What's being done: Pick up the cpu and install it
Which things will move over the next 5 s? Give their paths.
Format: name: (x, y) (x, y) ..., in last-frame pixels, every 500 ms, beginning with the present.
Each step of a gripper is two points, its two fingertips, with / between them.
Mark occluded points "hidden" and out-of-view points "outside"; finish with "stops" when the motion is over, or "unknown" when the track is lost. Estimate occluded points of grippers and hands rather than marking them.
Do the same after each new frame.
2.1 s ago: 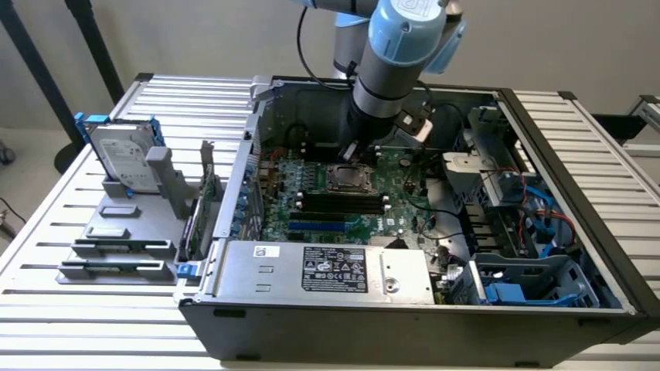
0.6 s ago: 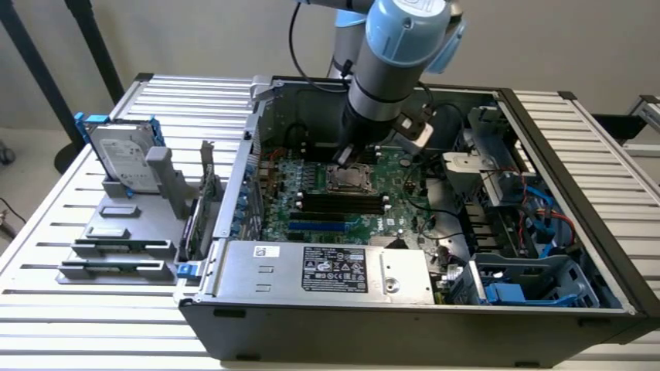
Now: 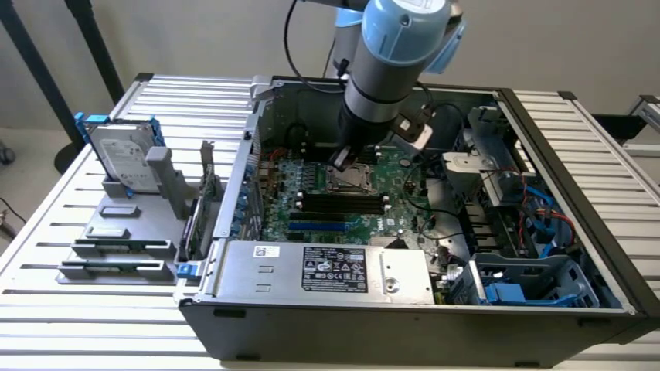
gripper: (348, 167)/(348, 167) (346, 169)/(346, 169) (343, 170)/(343, 170) (341, 172)/(341, 172) (337, 175)/(337, 174) (333, 175)/(333, 175) (331, 175)/(331, 175) (331, 177)/(331, 177) stops

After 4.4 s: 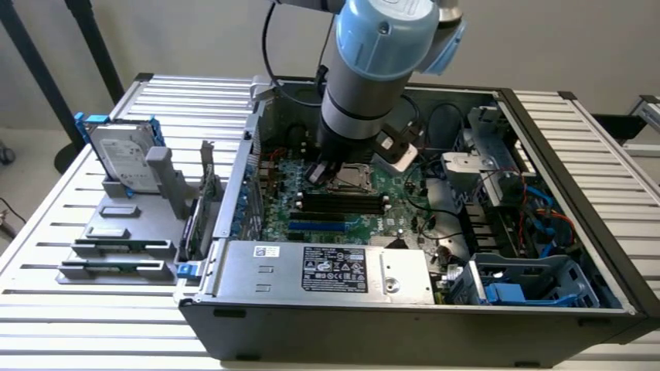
gripper: (330, 180)/(330, 180) (329, 181)/(330, 180) (328, 180)/(328, 180) (327, 182)/(327, 182) (325, 184)/(325, 184) (324, 187)/(324, 187) stops

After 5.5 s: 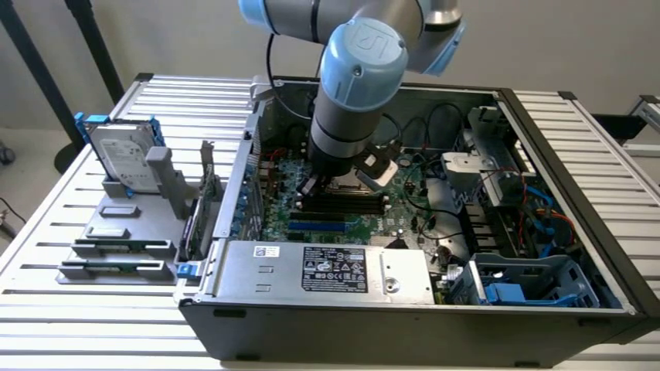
gripper: (322, 191)/(323, 191) (323, 192)/(323, 191) (322, 192)/(323, 191) (322, 190)/(322, 190) (322, 186)/(322, 186) (321, 179)/(321, 179) (320, 175)/(320, 175) stops

